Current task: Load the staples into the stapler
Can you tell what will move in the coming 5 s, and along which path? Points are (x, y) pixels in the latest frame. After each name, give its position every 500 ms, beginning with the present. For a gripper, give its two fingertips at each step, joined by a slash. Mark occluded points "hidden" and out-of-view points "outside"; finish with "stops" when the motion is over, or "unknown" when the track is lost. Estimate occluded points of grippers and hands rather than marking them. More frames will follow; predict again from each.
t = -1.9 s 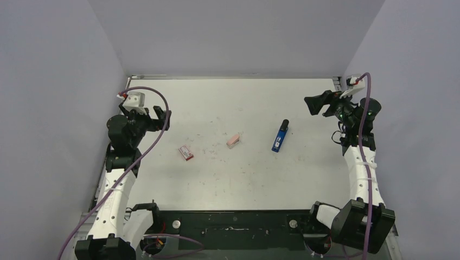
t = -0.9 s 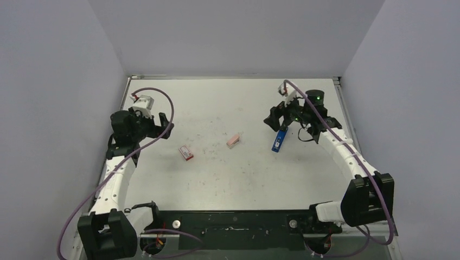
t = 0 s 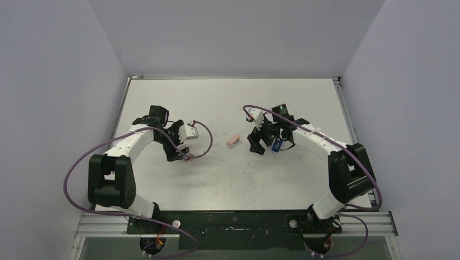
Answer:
red and white staple box: (186, 153) (186, 153) hidden (206, 159) (207, 160) (209, 161) (214, 158) (217, 157) stops
robot's left gripper: (179, 140)/(182, 159) (191, 141)/(182, 158) (189, 149)/(183, 158) (209, 155)/(209, 165) (206, 153)/(209, 169) (203, 153)/(204, 165) (209, 154)/(211, 161) (213, 153)/(214, 159) stops
robot's right gripper: (250, 150)/(258, 134) (251, 153)/(258, 138) (252, 152)/(260, 137) (252, 149)/(262, 138) (246, 149)/(257, 143) (227, 157)/(235, 152) (224, 155)/(229, 154) (222, 155)/(226, 155) (221, 154)/(224, 154) (219, 153)/(222, 154) (217, 154)/(220, 154)

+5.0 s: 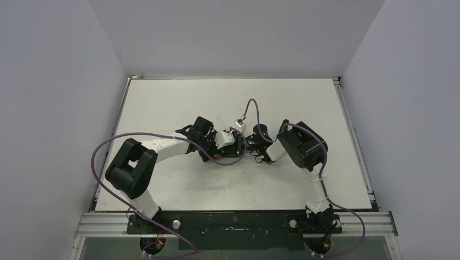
red and white staple box: (217, 155) (215, 154) (213, 154) (213, 154) (213, 154) (212, 154) (211, 154) stops
robot's left gripper: (211, 150)/(214, 158) (211, 147)/(215, 161) (201, 149)/(206, 162) (192, 147)/(199, 151) (199, 156)/(203, 154) (202, 155)/(206, 153) (204, 154)/(206, 152) (205, 153)/(207, 151) (205, 153)/(207, 151) (209, 153)/(211, 151) (210, 154)/(212, 151)

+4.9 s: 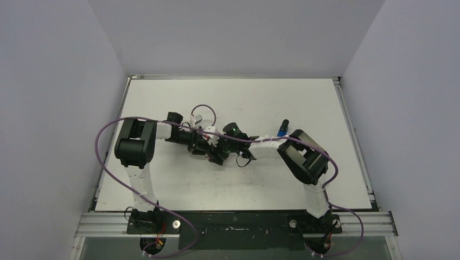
robot's left gripper: (210, 154)/(213, 151) (202, 154)/(208, 151) (201, 155)/(207, 152) (201, 155)/(207, 151) (200, 155)/(206, 152) (198, 155)/(204, 152) (198, 155)/(204, 151) (198, 155)/(204, 151) (200, 156)/(204, 151) (199, 156)/(204, 150) (191, 154)/(197, 149)
robot's right gripper: (210, 159)/(214, 148) (218, 161)/(222, 147) (217, 163)/(220, 149) (214, 160)/(217, 151) (214, 159)/(216, 152) (219, 159)/(221, 153) (219, 163)/(222, 150) (213, 165)/(217, 149) (206, 160)/(209, 147) stops

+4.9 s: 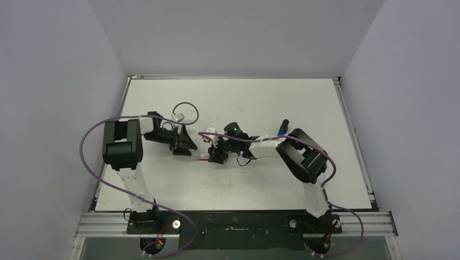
blue and black stapler: (280, 136) (280, 136) (280, 136) (280, 136) (280, 136) (276, 136) (272, 136) (267, 140) (264, 143) (267, 140) (268, 143)
robot's left gripper: (191, 154)/(197, 149) (183, 143)/(192, 144) (194, 134)/(202, 148) (207, 135)/(214, 152) (205, 126)/(217, 141) (208, 126)/(219, 141) (215, 125)/(224, 142) (243, 124)/(247, 140) (253, 134)/(254, 145) (254, 139)/(254, 142) (260, 139)/(261, 142)
robot's right gripper: (209, 159)/(211, 152) (210, 162)/(214, 146) (227, 144)/(233, 129) (262, 131)/(274, 120) (278, 134)/(294, 129) (279, 134)/(285, 132) (273, 137)/(277, 134) (263, 140)/(264, 135) (260, 145)/(260, 140) (261, 142)/(262, 137) (290, 133)/(292, 128)

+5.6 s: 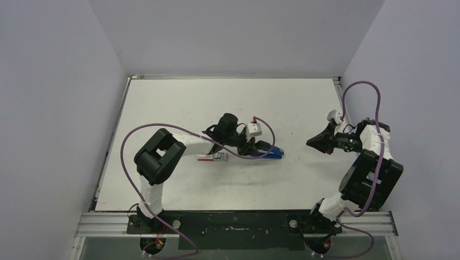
blue and black stapler: (267, 151) (269, 151) (269, 151) (269, 151) (278, 148) (280, 149) (280, 149) (281, 150) stops
robot's left gripper: (258, 150)/(259, 153) (260, 151)/(261, 153) (260, 151)/(260, 154) (259, 150)/(259, 153) (259, 150)/(259, 152) (259, 153)/(260, 156) (259, 153)/(260, 156) (259, 153)/(260, 156) (260, 154)/(260, 156) (255, 149)/(260, 163) (237, 124)/(246, 136)
robot's right gripper: (307, 143)/(307, 141) (298, 151)/(301, 144) (261, 152)/(266, 135) (259, 151)/(261, 143) (297, 139)/(301, 133) (313, 154)/(315, 152) (307, 147)/(317, 136) (291, 135)/(304, 124) (306, 142)/(318, 133) (288, 133)/(299, 122) (282, 134)/(293, 123)

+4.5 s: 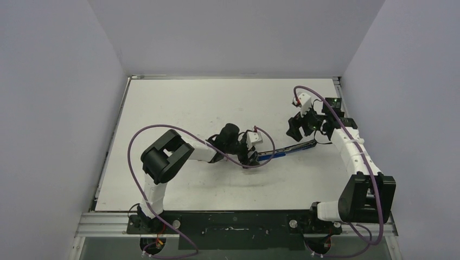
small pink stapler: hidden hidden hidden (231, 139) (231, 138) (238, 133) (243, 135) stops
robot's left gripper: (255, 149)/(259, 163) (237, 124)/(246, 136) (230, 131)/(239, 139) (231, 134)/(239, 140) (234, 135)/(237, 137) (239, 130)/(240, 133) (248, 131)/(249, 134) (250, 132)/(250, 136) (242, 125)/(242, 129) (235, 127)/(235, 131) (220, 121)/(224, 131)
robot's right gripper: (288, 133)/(298, 121) (282, 134)/(293, 123) (280, 138)/(291, 128) (280, 138)/(290, 128) (280, 139)/(290, 129) (262, 143)/(267, 128) (250, 144)/(253, 127) (247, 142)/(248, 138) (249, 137)/(250, 132) (250, 135)/(252, 130) (249, 140)/(252, 135)

